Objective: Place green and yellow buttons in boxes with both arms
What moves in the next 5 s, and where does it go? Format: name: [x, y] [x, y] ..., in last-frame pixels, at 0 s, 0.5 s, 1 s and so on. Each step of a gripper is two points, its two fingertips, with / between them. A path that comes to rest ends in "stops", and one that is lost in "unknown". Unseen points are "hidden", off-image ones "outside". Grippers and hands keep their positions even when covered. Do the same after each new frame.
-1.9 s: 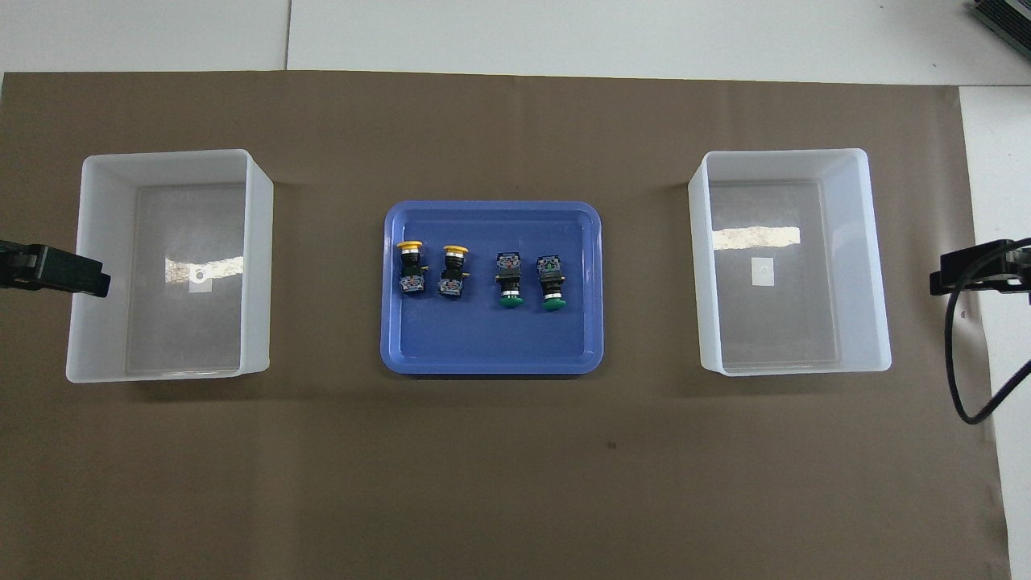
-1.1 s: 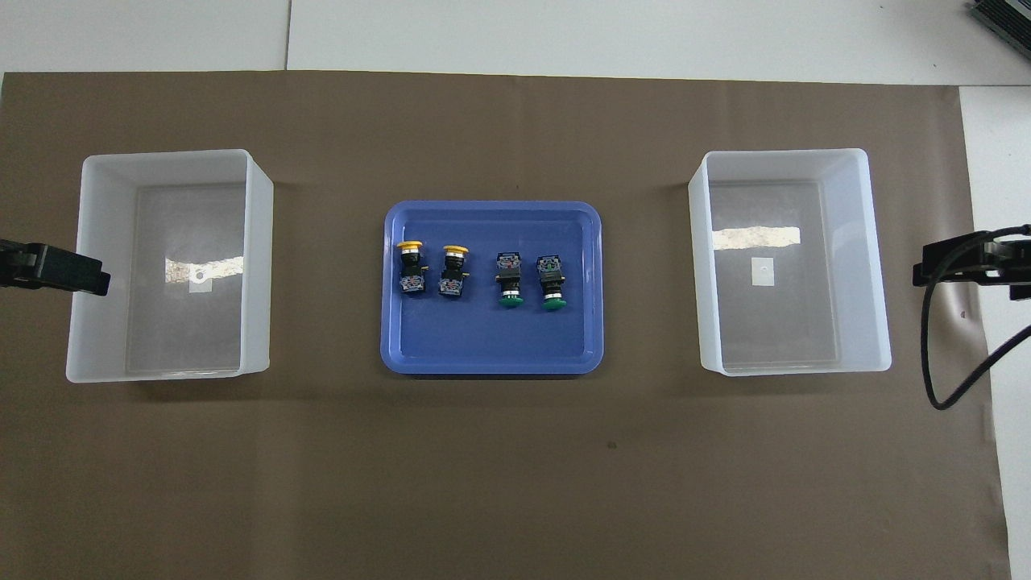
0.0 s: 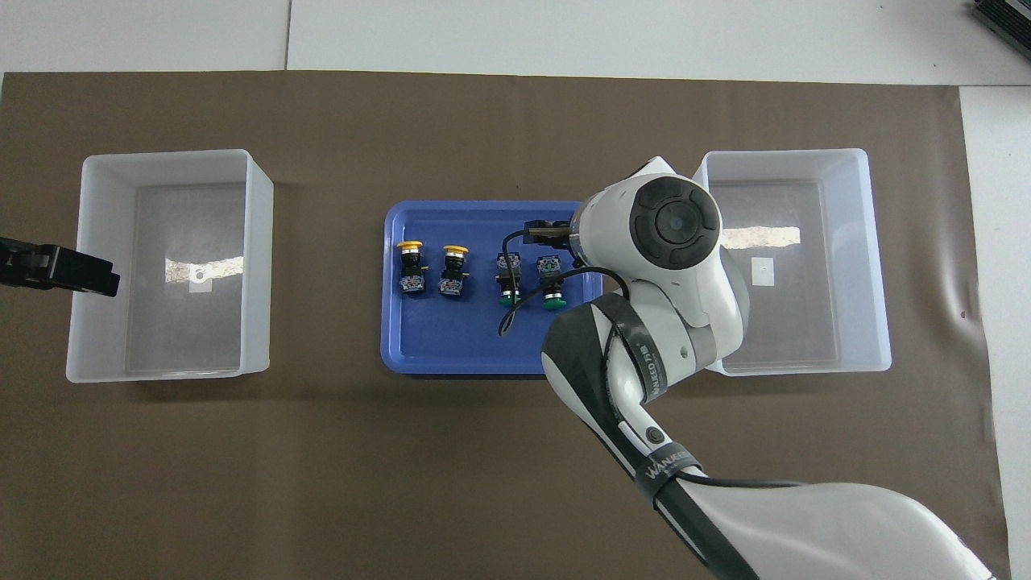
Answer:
yellow push button: [411, 266] [411, 266] [411, 266] [411, 266] [411, 266] [411, 266] [411, 266] hidden hidden [329, 227] [231, 206]
green push button: [551, 282] [551, 282] hidden hidden [632, 251] [777, 208] [791, 212] [774, 221] [760, 229] hidden [767, 229]
robot's left gripper: [106, 283]/[15, 275] [152, 272]/[66, 261] [272, 267]/[195, 264] [364, 250]/[312, 259] [407, 251]/[364, 266] [425, 257]/[388, 272] [443, 269]/[409, 284] [434, 276]/[409, 286] [418, 268]/[395, 278] [300, 230]/[274, 238] [219, 212]/[191, 216]
robot's right gripper: [608, 239]/[547, 235] [582, 252]/[532, 255] [577, 264]/[536, 268] [571, 269]/[548, 271] [683, 223]/[655, 227] [797, 196]/[774, 211] [784, 198]/[767, 216] [788, 196]/[752, 230] [762, 194]/[701, 211] [672, 226]/[610, 230] [573, 254]/[514, 257]

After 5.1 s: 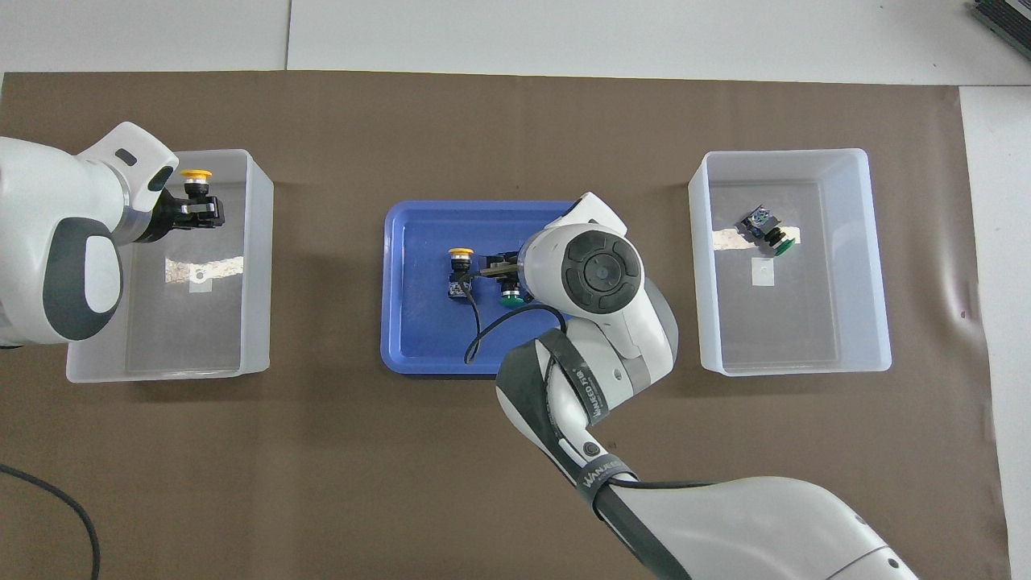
yellow push button: [461, 272] [461, 272] [461, 272] [461, 272] [461, 272] [461, 272] [461, 272] [461, 272] [461, 272] [452, 269] [430, 262]
green push button: [509, 279] hidden hidden [611, 234] [766, 246] [780, 285] [768, 296] stops
robot's left gripper: [215, 216]/[187, 220] [219, 222]/[194, 225] [213, 212]/[185, 217] [217, 189]/[166, 196] [234, 200]/[175, 202] [338, 234]/[281, 234] [419, 258]/[364, 262] [452, 264]/[400, 272] [471, 258]/[421, 267] [471, 266]/[436, 272] [437, 252]/[416, 256]
robot's right gripper: [559, 259]/[502, 262] [538, 271]/[490, 277] [529, 270]/[504, 272] [666, 222]/[636, 224] [789, 246]/[761, 255] [786, 286]/[762, 295] [794, 280]/[750, 293] [834, 243]/[768, 246] [941, 242]/[860, 237] [1025, 266]/[937, 254] outside/[949, 257]

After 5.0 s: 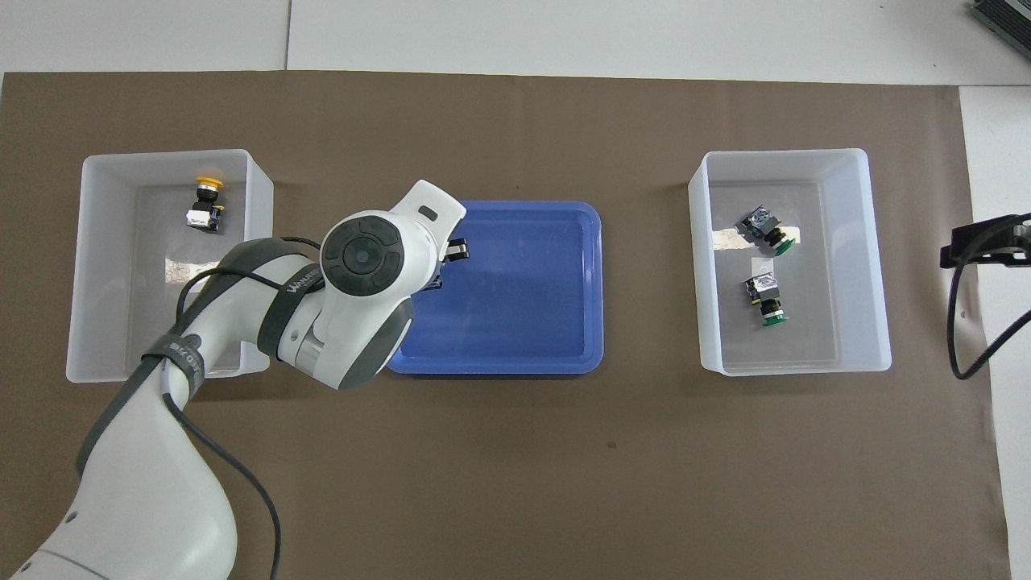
yellow push button: [433, 263] [304, 221] [248, 213] [169, 199] [163, 194] [167, 199] [174, 206] stops
robot's left gripper: [439, 253]/[419, 258] [312, 210]/[289, 214] [184, 196]/[159, 196] [165, 191]/[141, 190] [175, 185]/[153, 185] [180, 177]/[150, 177] [190, 169]/[141, 169] [176, 191]/[109, 187] [199, 251]/[127, 243] [155, 284]/[71, 277] [111, 240]/[18, 234]

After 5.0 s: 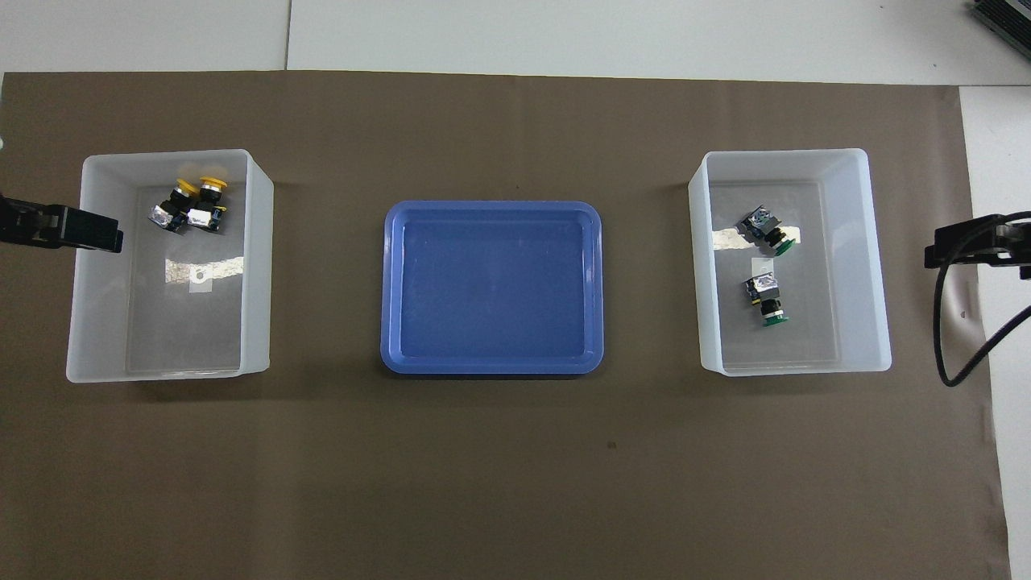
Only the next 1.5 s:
robot's left gripper: [111, 240]/[17, 233] [113, 264]/[21, 260] [112, 274]/[20, 275] [106, 272]/[15, 273]

